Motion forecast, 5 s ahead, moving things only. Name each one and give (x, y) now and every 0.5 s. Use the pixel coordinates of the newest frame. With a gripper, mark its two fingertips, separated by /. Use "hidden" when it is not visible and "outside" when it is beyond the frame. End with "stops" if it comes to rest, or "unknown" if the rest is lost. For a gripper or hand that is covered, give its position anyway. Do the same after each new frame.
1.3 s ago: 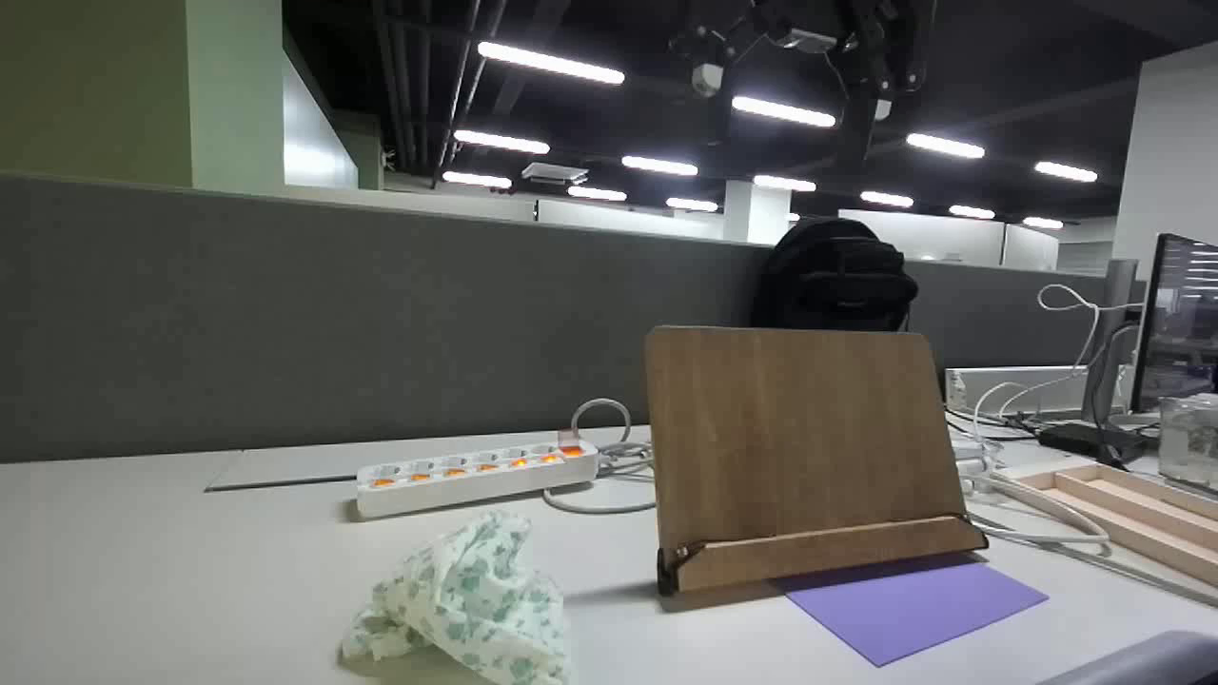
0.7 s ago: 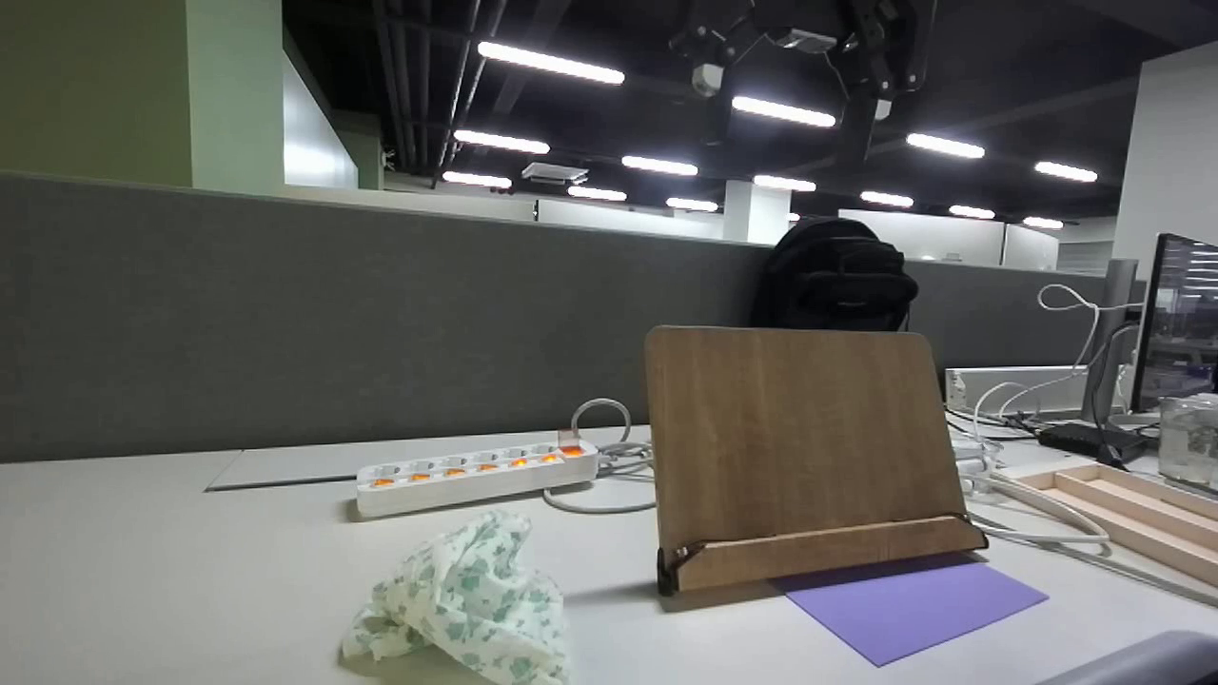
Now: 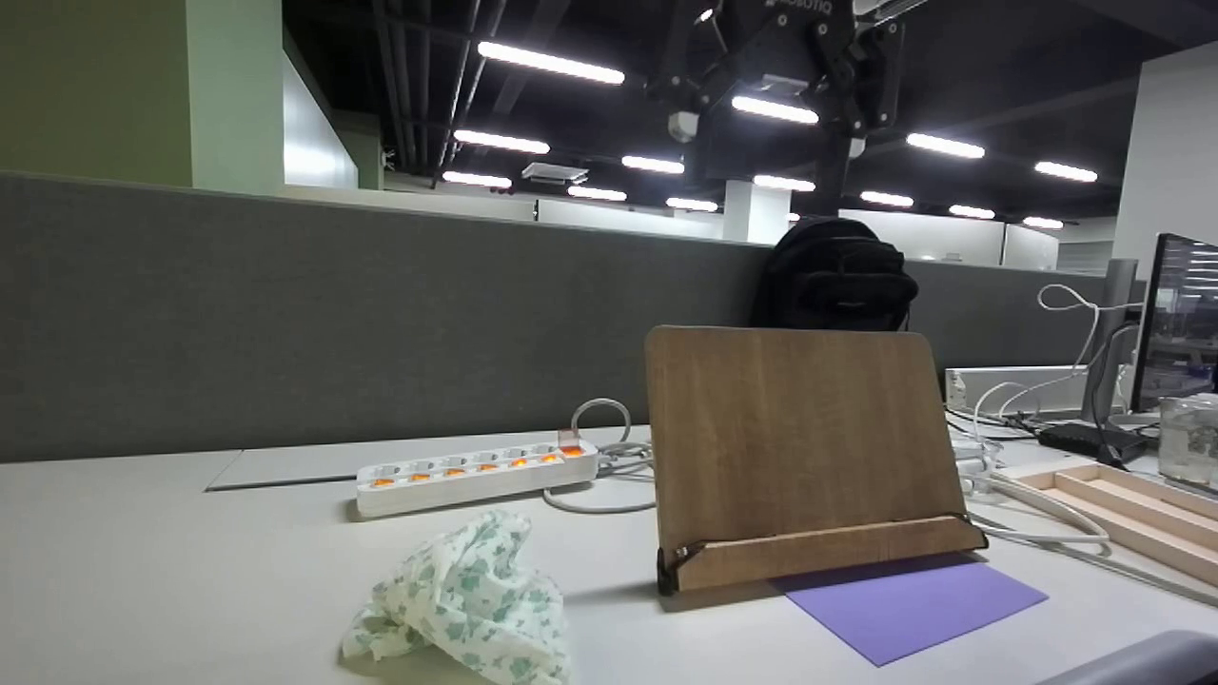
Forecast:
white cloth with green pattern: (466, 605) (466, 605) (466, 605) (466, 605) (467, 605) (469, 606) (473, 587) (516, 472) (613, 309) (690, 261) (747, 271)
gripper: (819, 196)/(699, 182) (717, 317)/(596, 319) (613, 403)/(490, 412) (559, 493)/(436, 508) (508, 560)/(386, 582) (471, 594)/(414, 605) (464, 557)/(463, 558) (541, 359)/(539, 358) (627, 207)/(626, 207) (698, 166)/(697, 166) (758, 192)/(757, 192)

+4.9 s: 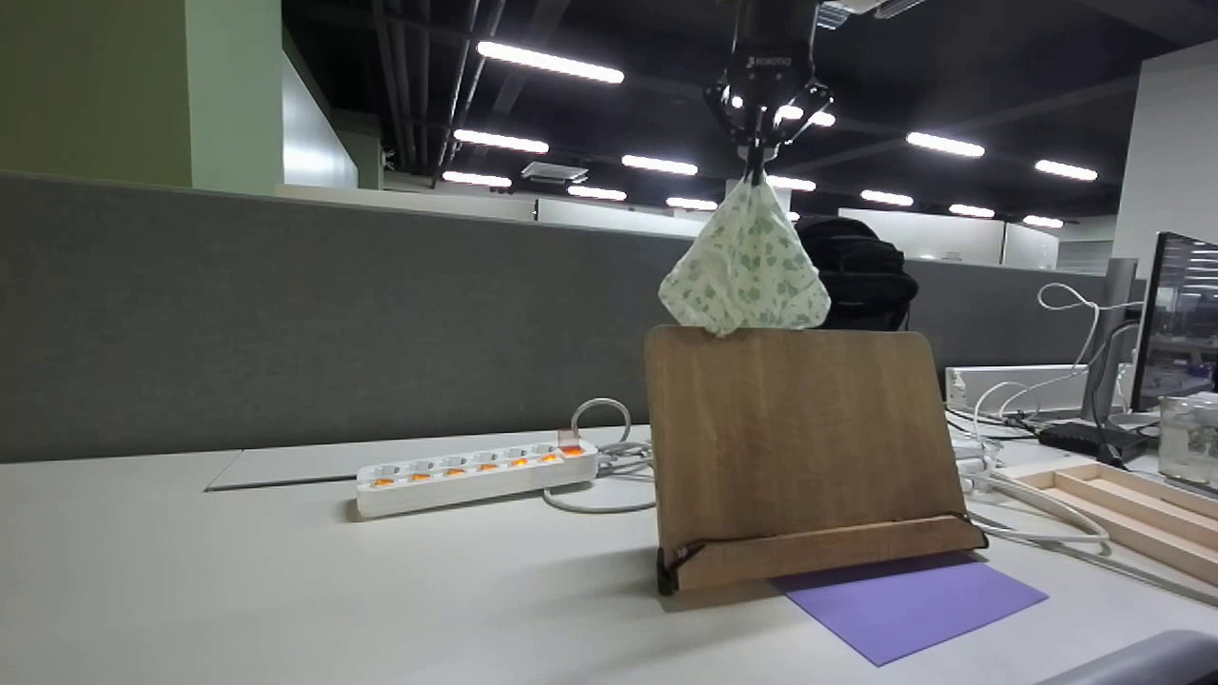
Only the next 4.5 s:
white cloth with green pattern: (746, 268) (750, 285) (754, 302) (758, 306) (768, 313) (773, 314) (759, 296) (748, 279) (771, 306) (771, 384)
gripper: (753, 185)/(752, 185) (751, 231)/(750, 231) (760, 238)/(759, 238) (782, 226)/(781, 226) (795, 241)/(794, 240) (801, 252)/(800, 252) (765, 211)/(765, 211) (764, 211)/(764, 211) (795, 235)/(795, 235) (822, 262)/(813, 255)

